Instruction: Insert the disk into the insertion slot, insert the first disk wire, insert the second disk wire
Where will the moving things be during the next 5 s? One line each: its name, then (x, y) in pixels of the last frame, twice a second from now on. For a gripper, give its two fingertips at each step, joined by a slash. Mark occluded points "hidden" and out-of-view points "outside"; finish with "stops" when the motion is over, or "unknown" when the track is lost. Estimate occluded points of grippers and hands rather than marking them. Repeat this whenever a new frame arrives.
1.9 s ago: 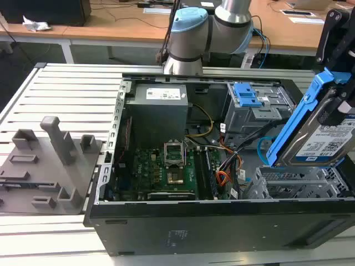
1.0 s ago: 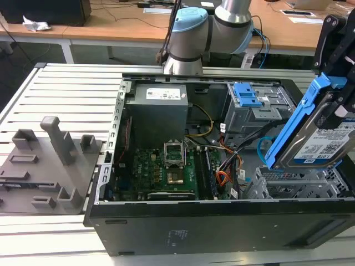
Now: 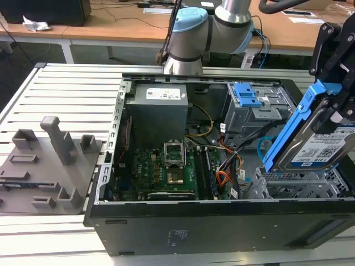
hard disk in blue caddy: (324, 129) (323, 131) (323, 134) (325, 136) (322, 138) (320, 141) (318, 143) (316, 146) (314, 148) (311, 150) (310, 151)
gripper: (311, 113)/(321, 128) (308, 116)/(318, 131) (306, 120)/(316, 135) (309, 120)/(319, 135) (307, 123)/(317, 137) (305, 126)/(315, 140) (302, 131)/(310, 146) (300, 134)/(308, 148) (297, 138)/(305, 152) (295, 141)/(303, 155) (294, 143)/(301, 157)

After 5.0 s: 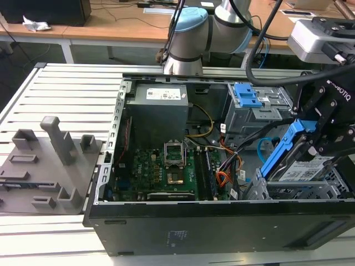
hard disk in blue caddy: (310, 151) (310, 151) (300, 165) (283, 187) stops
gripper: (294, 143)/(301, 157) (294, 143)/(301, 157) (294, 143)/(302, 157) (293, 141)/(303, 159) (297, 150)/(297, 150) (297, 150)/(298, 151) (297, 154)/(297, 155) (295, 159)/(295, 160) (295, 163)/(295, 164) stops

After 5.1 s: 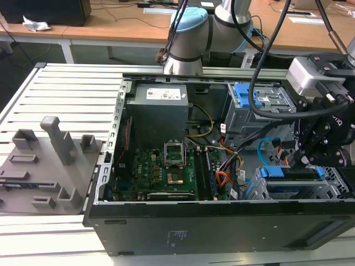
gripper: (296, 164)/(296, 164) (299, 164)/(299, 164) (305, 162)/(306, 163) (310, 157)/(310, 157) (310, 156)/(311, 156) (310, 154)/(312, 158) (308, 151)/(314, 161) (307, 149)/(313, 159) (304, 145)/(310, 154) (302, 140)/(307, 150) (298, 134)/(303, 143)

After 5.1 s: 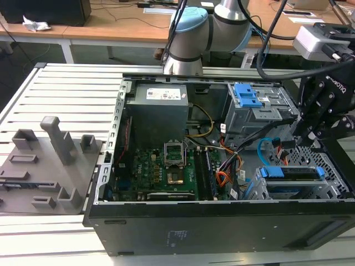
gripper: (297, 134)/(303, 143) (295, 135)/(300, 144) (289, 131)/(294, 140) (286, 134)/(291, 142) (286, 138)/(290, 146) (286, 138)/(290, 146) (287, 141)/(289, 143) (287, 141)/(289, 143) (290, 146)/(291, 148) (294, 153)/(295, 156) (295, 155)/(296, 158)

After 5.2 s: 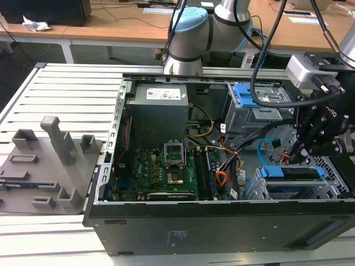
gripper: (294, 155)/(296, 157) (295, 158)/(297, 161) (298, 159)/(300, 162) (301, 159)/(303, 162) (304, 161)/(305, 164) stops

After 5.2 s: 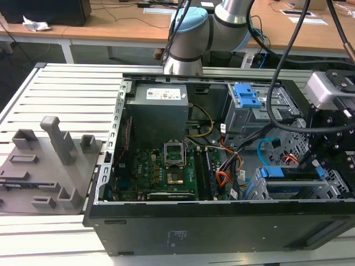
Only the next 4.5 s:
gripper: (305, 162)/(306, 165) (305, 164)/(306, 167) (304, 163)/(307, 168) (309, 156)/(312, 163) (315, 148)/(319, 155) (316, 148)/(320, 154) (318, 151)/(318, 151) (311, 151)/(311, 151) (295, 152)/(295, 152) (295, 152)/(295, 152)

